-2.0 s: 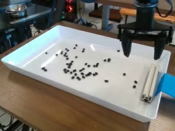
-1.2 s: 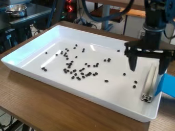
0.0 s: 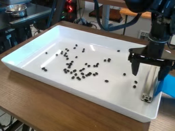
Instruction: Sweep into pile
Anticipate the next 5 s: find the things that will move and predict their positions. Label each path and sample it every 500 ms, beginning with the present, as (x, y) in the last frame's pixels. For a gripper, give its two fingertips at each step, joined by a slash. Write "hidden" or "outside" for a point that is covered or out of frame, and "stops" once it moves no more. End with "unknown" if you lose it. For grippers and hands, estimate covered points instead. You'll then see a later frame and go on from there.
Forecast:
aluminum extrusion bar: (151, 82) (150, 82) (150, 82) (125, 76) (100, 70) (76, 64) (58, 57) (69, 52) (96, 54) (111, 56) (117, 59)
dark coffee beans: (81, 66) (82, 66) (82, 66) (77, 65) (72, 64) (67, 62) (53, 60) (49, 60) stops
black robot gripper: (135, 75)/(160, 81) (142, 80)/(158, 83) (144, 81)/(157, 83) (120, 75)/(132, 77) (96, 68)/(107, 70) (72, 61)/(82, 64) (55, 54)/(64, 58) (65, 49)/(74, 53) (91, 52)/(102, 55) (107, 55)/(117, 57) (112, 58)/(122, 60)

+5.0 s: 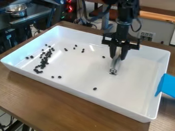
aluminum extrusion bar: (117, 59) (114, 58) (100, 55) (83, 53) (67, 51) (68, 47) (70, 43) (91, 55) (109, 71) (103, 79) (84, 74)
dark coffee beans: (49, 60) (49, 60) (48, 60) (47, 60) (45, 60) (42, 61) (39, 61) (38, 61) stops
black robot gripper: (112, 58)/(122, 60) (110, 58)/(119, 59) (95, 54)/(105, 55) (79, 53)/(88, 53) (63, 52)/(72, 51) (64, 47)/(74, 47) (65, 42)/(76, 44) (86, 53)/(97, 56) (104, 69)/(115, 72) (98, 77)/(109, 81) (80, 72)/(90, 75)

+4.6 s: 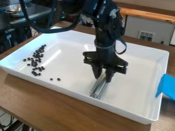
aluminum extrusion bar: (102, 80) (80, 72) (64, 67) (54, 65) (44, 64) (39, 62) (58, 57) (62, 65) (54, 71) (48, 69) (26, 62)
dark coffee beans: (38, 61) (37, 61) (37, 61) (35, 61) (33, 61) (30, 61) (30, 62) (30, 62) (30, 62) (29, 61) (23, 60)
black robot gripper: (97, 79)/(108, 83) (75, 70)/(85, 74) (59, 63)/(68, 68) (50, 62)/(59, 67) (39, 61)/(48, 65) (35, 59)/(43, 63) (54, 53)/(64, 57) (57, 62)/(67, 65) (49, 70)/(59, 73) (43, 67)/(53, 70) (20, 59)/(30, 63)

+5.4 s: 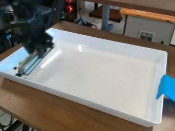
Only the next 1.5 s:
aluminum extrusion bar: (36, 58) (81, 52) (107, 65) (107, 72)
black robot gripper: (31, 54)/(41, 58) (76, 50)/(87, 52) (101, 65)/(113, 67) (101, 69)/(114, 71)

